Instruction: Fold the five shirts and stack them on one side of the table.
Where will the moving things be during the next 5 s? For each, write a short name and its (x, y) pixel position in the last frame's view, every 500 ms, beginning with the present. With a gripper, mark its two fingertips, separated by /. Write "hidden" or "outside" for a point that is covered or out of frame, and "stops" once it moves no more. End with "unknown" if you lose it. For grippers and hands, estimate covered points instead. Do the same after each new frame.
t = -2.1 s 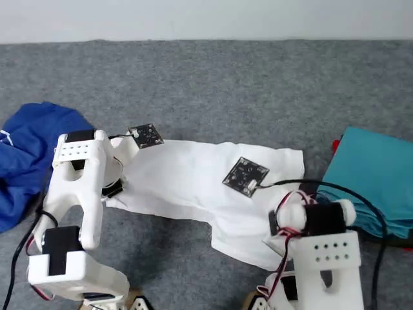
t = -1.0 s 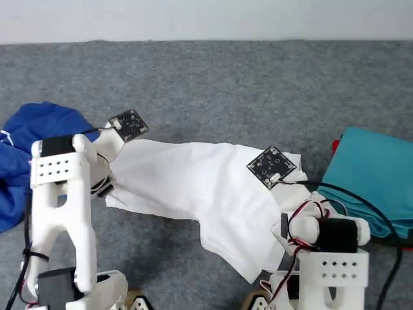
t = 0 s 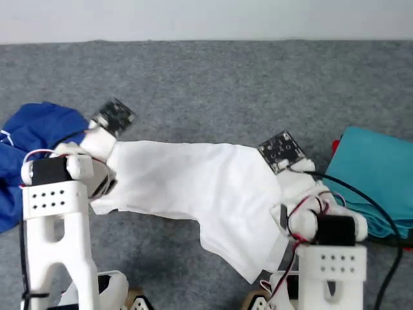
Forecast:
left gripper: (116, 190)/(103, 180) (121, 173)/(107, 165) (134, 158)/(121, 150) (126, 142)/(115, 136) (126, 143)/(115, 137) (131, 182)/(119, 174) (120, 201)/(108, 192) (116, 177)/(105, 169) (168, 193)/(162, 182) (216, 214)/(214, 200) (242, 249)/(242, 232)
right gripper: (288, 218)/(296, 212) (283, 188)/(292, 183) (284, 179)/(293, 174) (297, 160)/(307, 156) (289, 162)/(298, 157) (277, 200)/(286, 195) (283, 220)/(292, 214) (283, 193)/(293, 188) (321, 220)/(331, 219) (349, 246)/(360, 248) (341, 264)/(352, 267)

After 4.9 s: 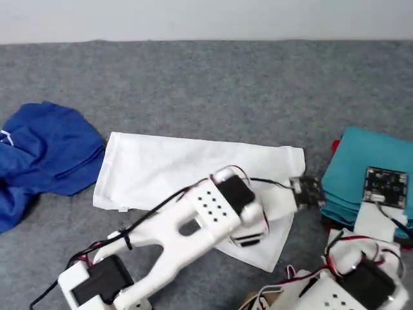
white T-shirt: (207, 189) (207, 189) (207, 189) (207, 187) (205, 183) (203, 178) stops
left gripper: (241, 245)/(241, 229) (249, 265)/(248, 245) (252, 262)/(250, 254) (253, 251)/(252, 246) (252, 231)/(251, 227) (252, 209)/(250, 205) (247, 193)/(245, 188) (238, 185)/(236, 180) (232, 184)/(229, 177) (231, 193)/(225, 182) (221, 192)/(213, 180)

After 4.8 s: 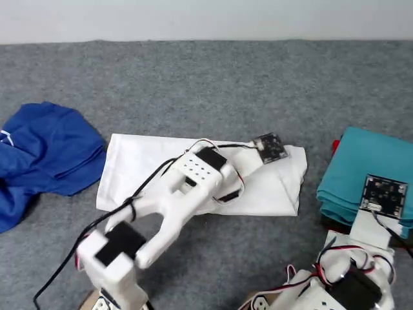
white T-shirt: (201, 176) (201, 176) (201, 176) (201, 176) (200, 177) (199, 177) (208, 177) (217, 176) (231, 177) (238, 177) (241, 177)
left gripper: (230, 198)/(223, 185) (208, 183)/(197, 172) (179, 171)/(163, 162) (135, 171)/(108, 163) (127, 175)/(111, 170) (119, 180)/(114, 177) (145, 174)/(140, 171) (170, 168)/(166, 165) (210, 169)/(206, 166) (236, 169)/(232, 166) (251, 172)/(246, 167)

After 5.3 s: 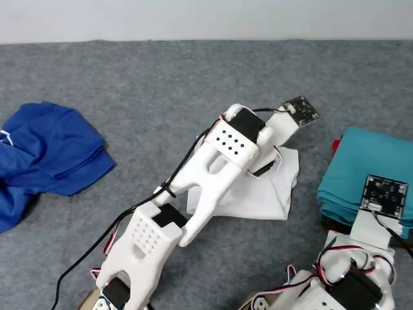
left gripper: (259, 174)/(253, 167) (261, 161)/(254, 151) (242, 157)/(234, 147) (268, 202)/(262, 190) (277, 208)/(272, 196) (270, 204)/(265, 193) (285, 219)/(280, 207) (279, 190)/(273, 179) (276, 184)/(269, 173) (275, 172)/(268, 161) (276, 174)/(269, 164)

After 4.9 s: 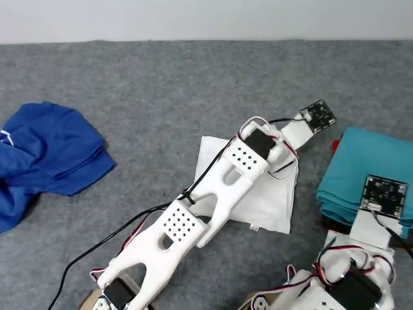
white T-shirt: (244, 183) (244, 183) (244, 183) (244, 183) (244, 183) (244, 183) (244, 183) (245, 182) (244, 178) (241, 172) (240, 169)
left gripper: (277, 174)/(270, 164) (274, 173)/(267, 163) (235, 134)/(225, 126) (166, 144)/(151, 138) (96, 169)/(77, 166) (77, 190)/(59, 189) (81, 191)/(62, 189) (82, 192)/(63, 190) (83, 193)/(65, 191) (83, 193)/(65, 191) (82, 196)/(63, 194)
right gripper: (338, 269)/(348, 271) (338, 269)/(348, 271) (338, 269)/(348, 271) (338, 269)/(348, 271) (312, 226)/(323, 227) (288, 181)/(302, 181) (275, 174)/(290, 175) (277, 172)/(284, 172) (275, 166)/(280, 164) (269, 158)/(271, 154) (262, 154)/(268, 146)

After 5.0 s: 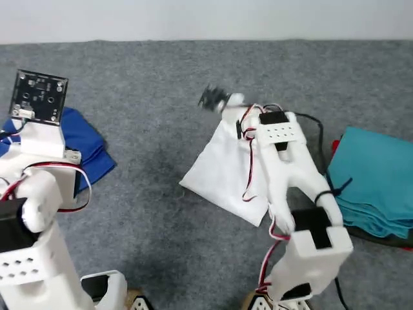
white T-shirt: (240, 169) (240, 169) (240, 169) (244, 168) (249, 168) (290, 161) (346, 152) (380, 158) (384, 172) stops
right gripper: (262, 154)/(268, 146) (259, 143)/(277, 145) (259, 154)/(279, 159) (265, 155)/(278, 159) (270, 157)/(276, 159) (300, 142)/(305, 143) (359, 139)/(364, 141) (398, 150)/(403, 152) (406, 161)/(412, 164) (398, 150)/(409, 155) (386, 141)/(398, 145)

